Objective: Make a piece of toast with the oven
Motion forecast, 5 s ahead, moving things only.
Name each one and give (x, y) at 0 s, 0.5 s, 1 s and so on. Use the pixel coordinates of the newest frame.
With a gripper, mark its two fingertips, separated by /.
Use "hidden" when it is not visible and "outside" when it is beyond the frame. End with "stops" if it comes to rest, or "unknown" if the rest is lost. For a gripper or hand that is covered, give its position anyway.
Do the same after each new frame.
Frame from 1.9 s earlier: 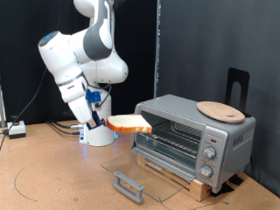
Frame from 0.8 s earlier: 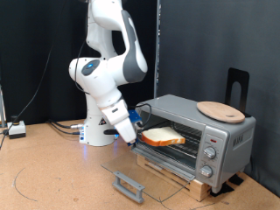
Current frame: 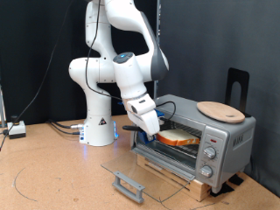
slice of bread: (177, 137) (177, 138) (176, 138) (176, 139) (180, 138) (184, 137) stops
black spatula with blue grip block: (149, 135) (138, 134) (128, 134) (122, 134) (130, 134) (135, 134) (121, 138) (111, 139) (122, 119) (127, 103) (138, 97)
gripper: (149, 139)/(145, 135) (144, 138)/(138, 135) (126, 139)/(121, 136) (124, 139)/(120, 135) (130, 139)/(126, 135) (137, 139)/(132, 135) (121, 142)/(118, 138) (111, 143)/(109, 138) (121, 123)/(119, 120) (128, 106)/(124, 103) (136, 102)/(131, 99)

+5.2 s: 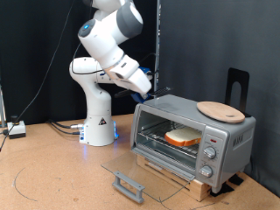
black spatula with blue grip block: (142, 94) (154, 89) (161, 88) (163, 93) (164, 98) stops
gripper: (144, 97)/(138, 95) (158, 90)/(150, 88) (165, 91)/(158, 89) (166, 92)/(159, 90) (169, 95)/(158, 91) (173, 85)/(158, 83) (170, 77)/(156, 77) (155, 81)/(142, 80) (139, 90)/(127, 88) (125, 99)/(114, 96) (123, 104)/(115, 95)

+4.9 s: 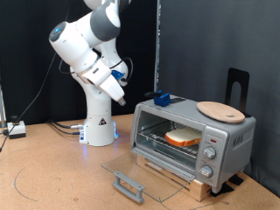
glass oven door with gray handle: (147, 176) (147, 176) (147, 176) (147, 176) (147, 176) (147, 176) (147, 176) (147, 176) (147, 176) (147, 173) (150, 161)
gripper: (122, 103)/(113, 97) (120, 112)/(120, 95) (117, 116)/(121, 94) (100, 131)/(107, 107) (81, 146)/(90, 122) (74, 156)/(84, 132) (83, 166)/(92, 142) (91, 174)/(101, 152) (95, 176)/(103, 153) (113, 169)/(118, 147) (117, 149)/(118, 127)

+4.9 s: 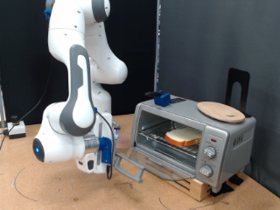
glass oven door with gray handle: (150, 163) (155, 152) (162, 143) (168, 139) stops
gripper: (117, 153)/(119, 130) (121, 134)/(119, 112) (131, 122)/(127, 101) (143, 115)/(139, 94) (139, 122)/(140, 100) (125, 130)/(129, 107) (136, 125)/(137, 101) (151, 131)/(155, 107) (153, 130)/(156, 106) (157, 146)/(161, 120) (160, 146)/(162, 119)

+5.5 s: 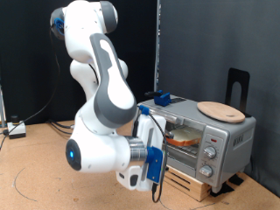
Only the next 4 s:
gripper: (166, 167)/(172, 139) (166, 187)/(173, 160) (174, 189)/(178, 163) (187, 189)/(191, 163) (197, 188)/(201, 163) (201, 185)/(204, 163) (204, 176)/(205, 169) (205, 174)/(205, 171) (205, 173)/(204, 170)

